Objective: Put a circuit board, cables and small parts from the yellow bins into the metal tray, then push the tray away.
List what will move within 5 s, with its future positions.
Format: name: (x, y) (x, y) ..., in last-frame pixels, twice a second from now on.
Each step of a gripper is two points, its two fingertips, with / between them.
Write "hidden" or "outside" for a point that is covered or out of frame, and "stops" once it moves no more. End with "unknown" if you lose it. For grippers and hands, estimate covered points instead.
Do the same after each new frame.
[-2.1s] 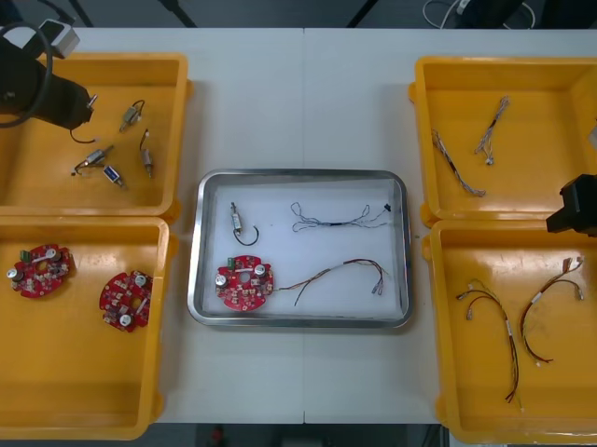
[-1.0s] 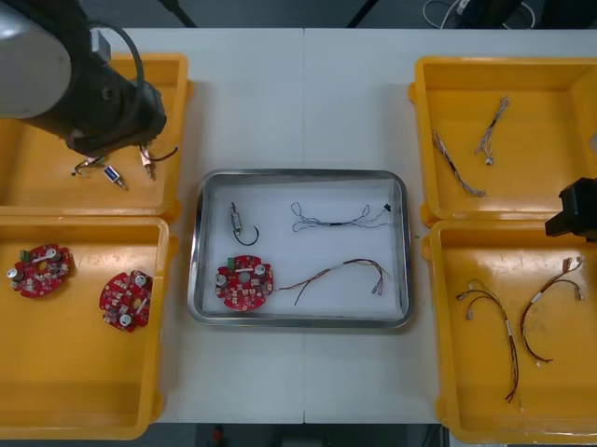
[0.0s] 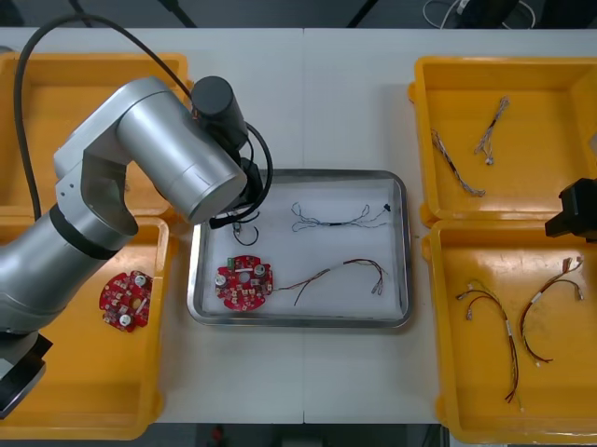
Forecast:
small silver solenoid with black wire: (232, 206) hidden hidden hidden hidden (257, 218) stops
left gripper: (223, 197)/(236, 200) (237, 205)/(250, 205) (244, 210)/(257, 209) (246, 215)/(260, 211) (234, 210)/(256, 205) (180, 172)/(205, 172) (90, 145)/(113, 154) (18, 170)/(38, 187) outside outside outside
right gripper: (549, 228)/(563, 197) (549, 228)/(563, 197) (549, 228)/(563, 197) (549, 228)/(563, 197) (549, 228)/(563, 197) (549, 228)/(563, 197) (549, 228)/(563, 197) (530, 229)/(542, 198) (472, 237)/(479, 208) (408, 253)/(412, 225) (350, 275)/(352, 247)

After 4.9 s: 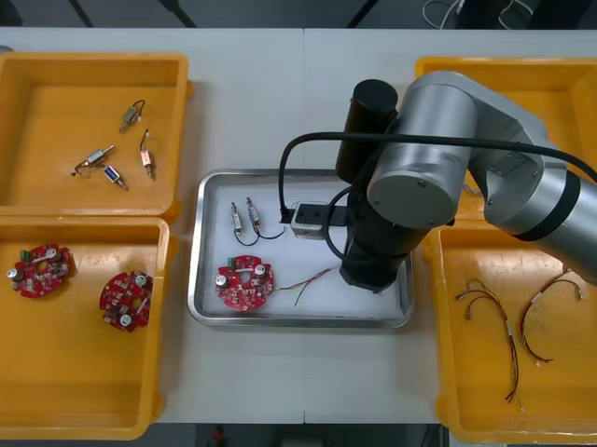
small silver solenoid with black wire: (257, 218) (257, 218) (257, 218) (257, 218) (257, 218) (257, 207) (259, 177) (269, 138) (267, 114) (264, 94) (262, 73)
metal tray: (300, 248) (300, 248) (300, 248) (300, 248) (300, 248) (301, 237) (302, 206) (308, 163) (308, 137) (305, 113) (303, 91)
small silver solenoid with black wire: (239, 224) (239, 224) (239, 224) (239, 224) (239, 224) (241, 213) (243, 183) (252, 142) (252, 120) (249, 99) (247, 78)
red circuit board: (244, 283) (244, 283) (244, 283) (244, 283) (244, 283) (245, 270) (247, 237) (256, 194) (258, 168) (256, 145) (256, 122)
thin grey cable bundle: (340, 220) hidden (340, 220) (340, 220) (340, 220) (340, 210) (340, 180) (347, 142) (344, 116) (339, 93) (335, 72)
red and black cable harness: (338, 275) (338, 275) (338, 275) (338, 275) (338, 275) (339, 264) hidden hidden hidden hidden (335, 111)
right gripper: (358, 268)/(360, 240) (319, 300)/(320, 273) (309, 321)/(310, 295) (306, 323)/(307, 304) (303, 325)/(303, 312) (302, 318)/(302, 309) (302, 280)/(302, 273) (306, 233)/(306, 225) (308, 203)/(308, 196) (308, 176)/(308, 169) (307, 150)/(307, 143)

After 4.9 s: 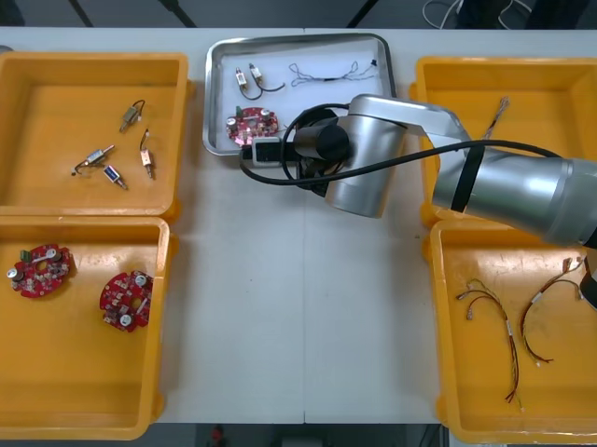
small silver solenoid with black wire: (258, 76) (272, 63) stops
metal tray: (300, 94) (310, 82) stops
small silver solenoid with black wire: (243, 82) (257, 68) stops
red circuit board: (253, 127) (264, 110) stops
thin grey cable bundle: (332, 75) (345, 64) stops
red and black cable harness: (333, 114) (342, 104) (341, 105) hidden (341, 105) stops
right gripper: (305, 154)/(305, 146) (312, 141)/(312, 132) (310, 148)/(311, 130) (319, 158)/(321, 135) (366, 180)/(371, 154) (439, 193)/(443, 165) (501, 204)/(510, 174) (557, 214)/(572, 183) (565, 218)/(581, 187) (570, 221)/(586, 189) (570, 221)/(586, 189)

